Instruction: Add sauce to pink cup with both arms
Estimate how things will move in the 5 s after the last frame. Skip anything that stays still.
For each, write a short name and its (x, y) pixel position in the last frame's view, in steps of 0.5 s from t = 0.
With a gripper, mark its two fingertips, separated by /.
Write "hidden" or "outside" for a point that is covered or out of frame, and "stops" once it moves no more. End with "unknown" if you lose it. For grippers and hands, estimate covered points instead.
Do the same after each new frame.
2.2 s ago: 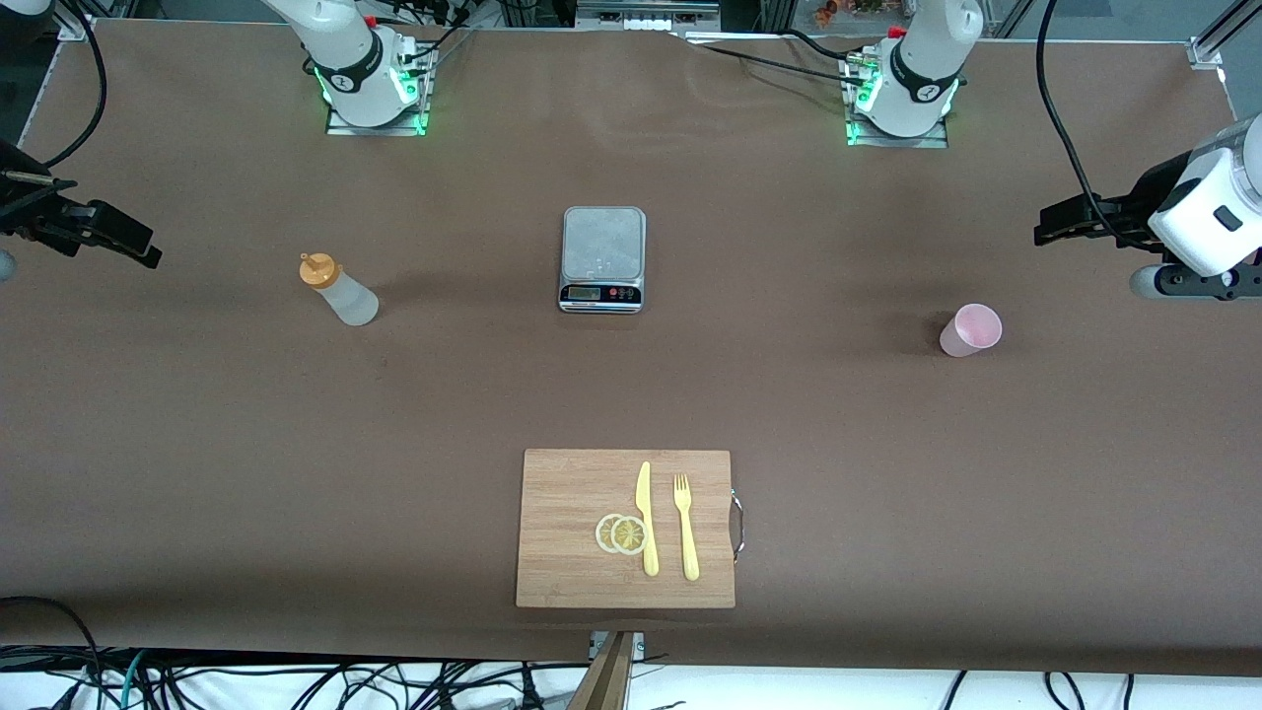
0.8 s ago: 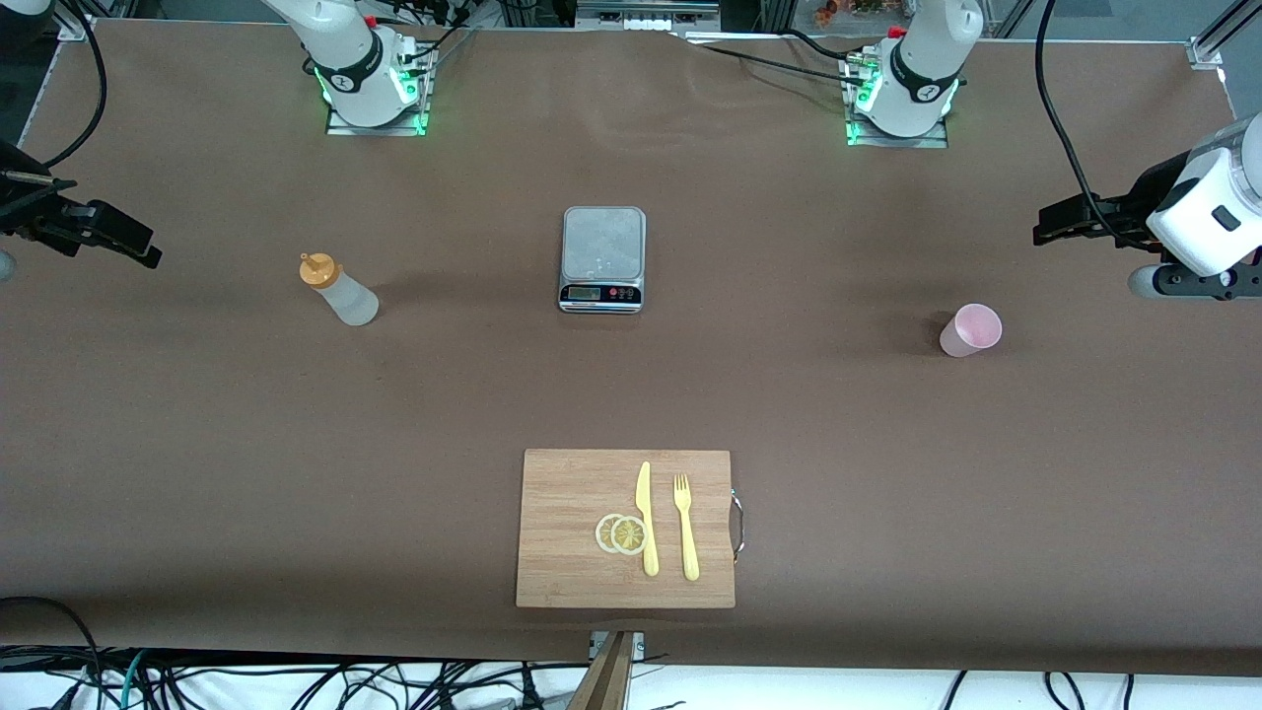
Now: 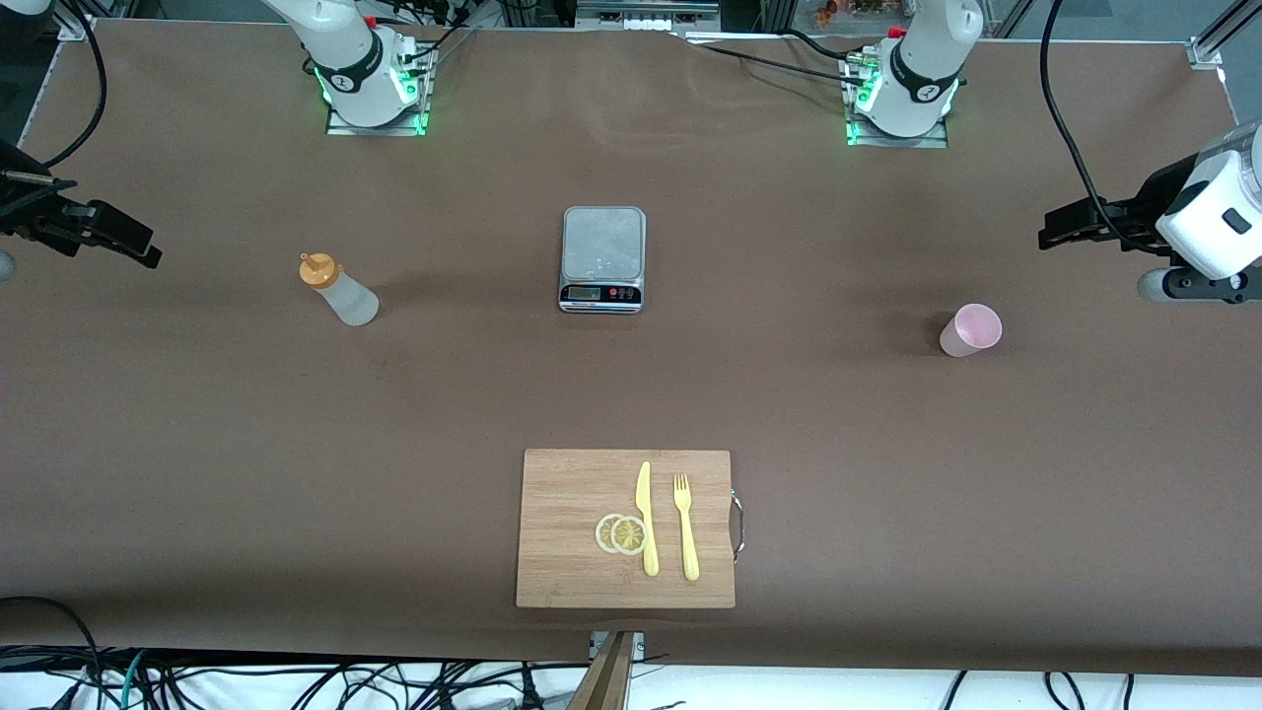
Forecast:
pink cup: (970, 329) (970, 329) (970, 329) (970, 329) (970, 329) (970, 329) (970, 331) (970, 335) (940, 333) (850, 319) (761, 306)
robot's left gripper: (1044, 240)/(1119, 241) (1047, 249)/(1122, 249) (1058, 259)/(1133, 260) (1048, 318)/(1117, 323) (1018, 349)/(1077, 354) (990, 342)/(1043, 348) (976, 335)/(1025, 343) (985, 337)/(1010, 341) (994, 340)/(996, 340) (932, 350)/(934, 351) (782, 307)/(783, 307)

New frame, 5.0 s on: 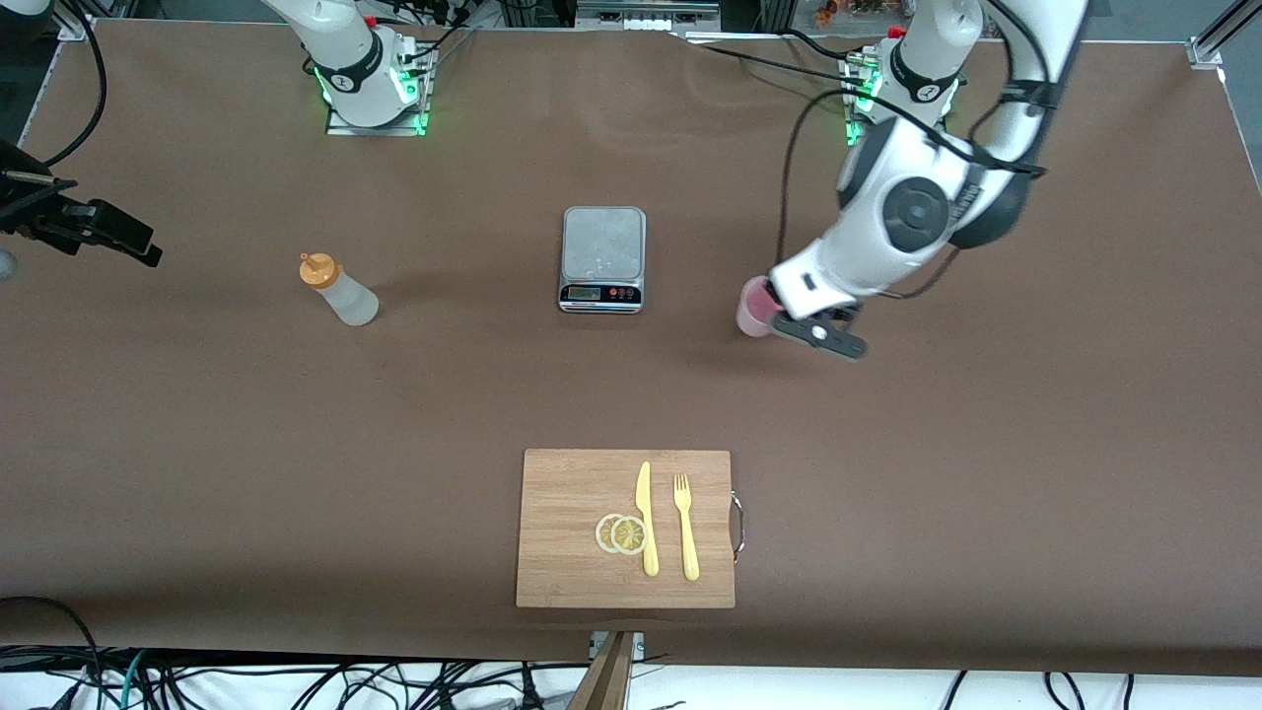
pink cup: (761, 306) hidden hidden hidden hidden (609, 247) stops
robot's left gripper: (785, 308)/(786, 309) (682, 257)/(684, 258) (635, 243)/(636, 244) (626, 246)/(630, 247) (608, 235)/(643, 246) (713, 256)/(778, 263) (928, 260)/(996, 260) (1030, 235)/(1106, 239) stops
robot's right gripper: (79, 248)/(154, 260) (79, 248)/(153, 260) (79, 248)/(153, 259) (80, 248)/(154, 259) (137, 289)/(205, 264) (197, 329)/(228, 277) (245, 322)/(243, 264) (288, 318)/(282, 265) (325, 314)/(320, 266) (370, 316)/(361, 269) (381, 307)/(374, 275)

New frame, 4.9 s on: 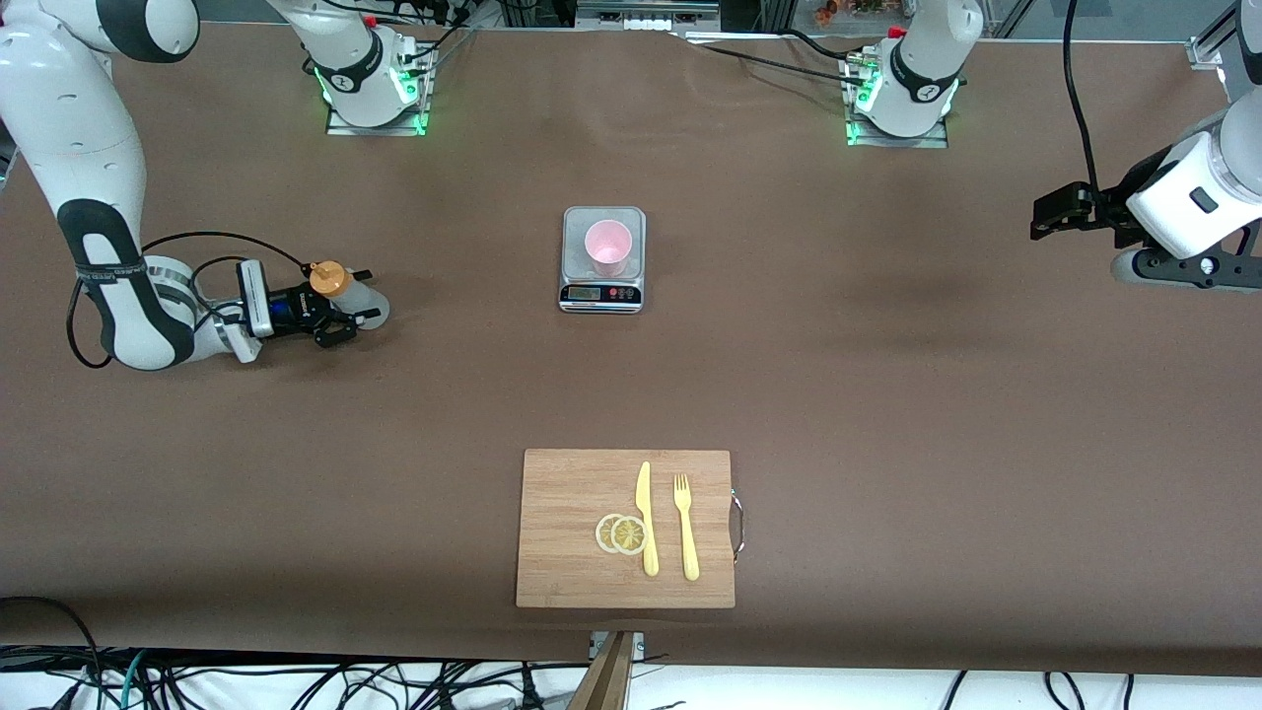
sauce bottle with orange cap: (351, 296) (365, 304) (404, 299) (461, 279) (520, 258) (519, 252) (525, 248) (531, 243) (531, 242) (523, 244) hidden
robot's right gripper: (379, 310)/(370, 273) (397, 312)/(390, 292) (421, 308)/(414, 293) (465, 283)/(460, 267) (497, 266)/(494, 249) (508, 261)/(507, 244) (514, 261)/(513, 244) (517, 253)/(516, 238) (516, 250)/(515, 233) (509, 252)/(508, 236) (504, 273)/(502, 257)

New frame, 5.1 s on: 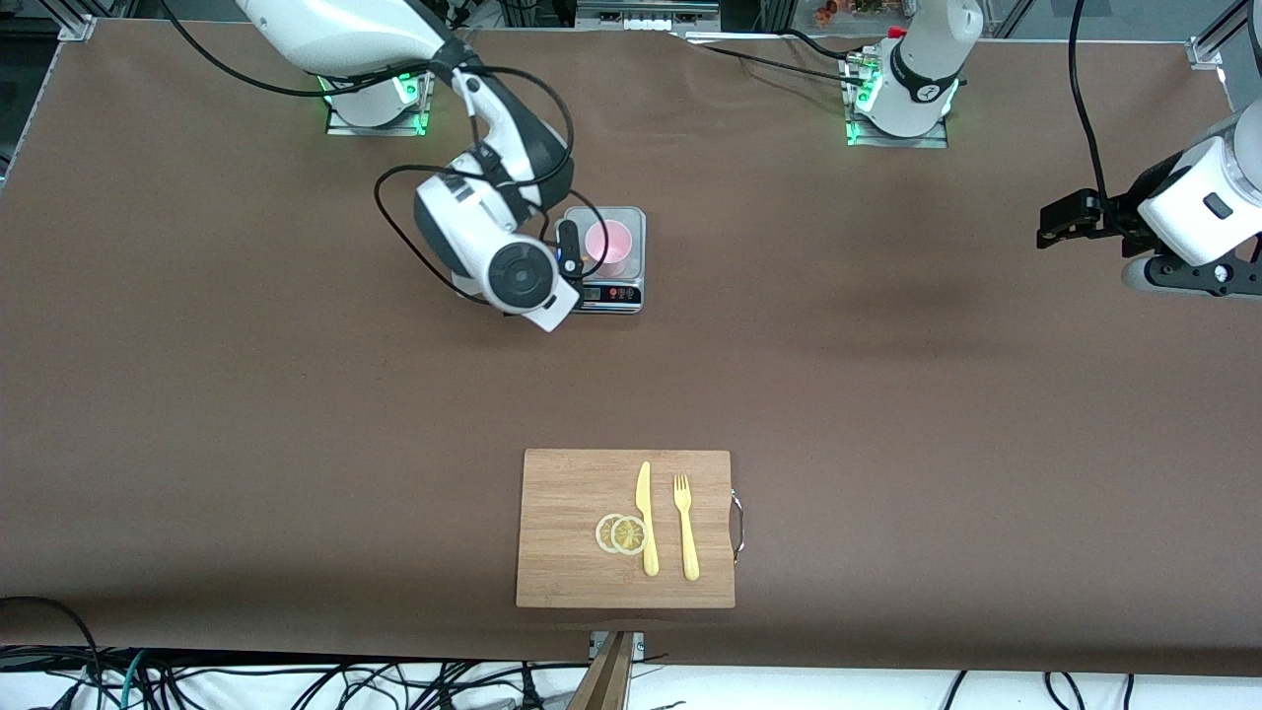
sauce bottle with orange cap: hidden (469, 310) (414, 339) (365, 325) (342, 310) stops
robot's right gripper: (505, 276)/(504, 260) (482, 312)/(479, 296) (439, 339)/(434, 323) (392, 324)/(387, 308) (373, 309)/(369, 295) (369, 318)/(356, 281) (344, 325)/(328, 278) (299, 333)/(278, 287) (241, 346)/(224, 292) (195, 334)/(206, 274) (191, 313)/(240, 266)

